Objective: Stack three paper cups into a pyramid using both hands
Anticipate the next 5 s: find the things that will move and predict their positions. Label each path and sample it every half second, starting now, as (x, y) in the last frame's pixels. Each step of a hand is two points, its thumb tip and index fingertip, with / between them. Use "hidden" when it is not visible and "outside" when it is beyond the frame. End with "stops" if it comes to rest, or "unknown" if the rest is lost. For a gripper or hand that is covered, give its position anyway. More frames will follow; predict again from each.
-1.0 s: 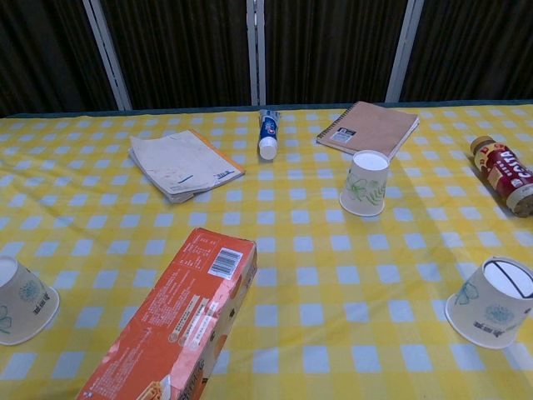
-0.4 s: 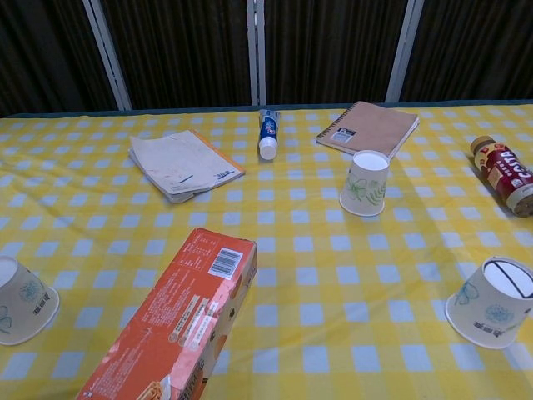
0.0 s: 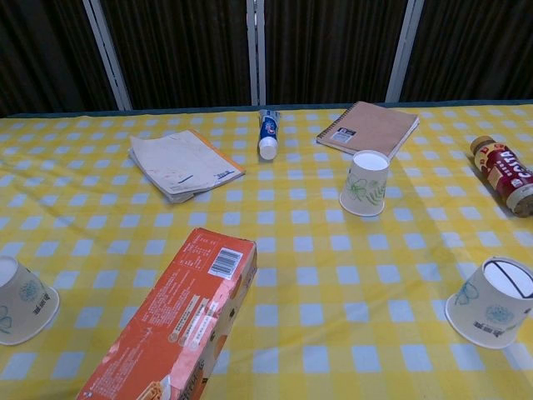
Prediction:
paper cup with blue flowers: (17, 300) (17, 300) (22, 298) (44, 198) (177, 126) (252, 153) (305, 175) (320, 183) stops
left robot hand: outside (0, 279)/(19, 202) (0, 307)/(57, 223) (20, 208)/(73, 126) (163, 131)/(199, 67) (243, 157)/(272, 107) (297, 179)/(323, 131) (274, 181)/(309, 116) (176, 151)/(208, 67) outside outside

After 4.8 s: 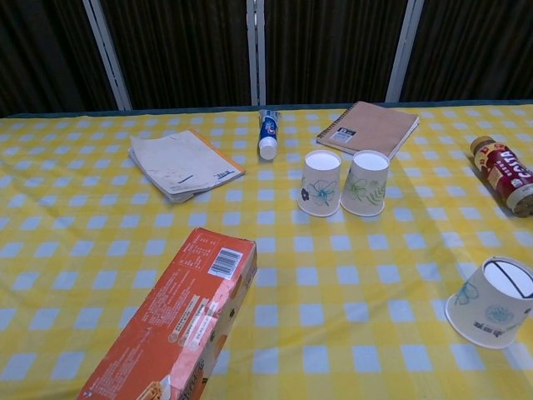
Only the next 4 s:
paper cup with black-marked base: (492, 302) (492, 302) (494, 305) (490, 303) (463, 229) (413, 130) (349, 123) (341, 131) (346, 138)
right robot hand: outside (531, 283)/(492, 199) (531, 296)/(489, 211) (530, 304)/(483, 224) (503, 230)/(463, 163) (447, 126)/(423, 74) (373, 116)/(362, 70) (361, 123)/(354, 80) (365, 130)/(358, 89)

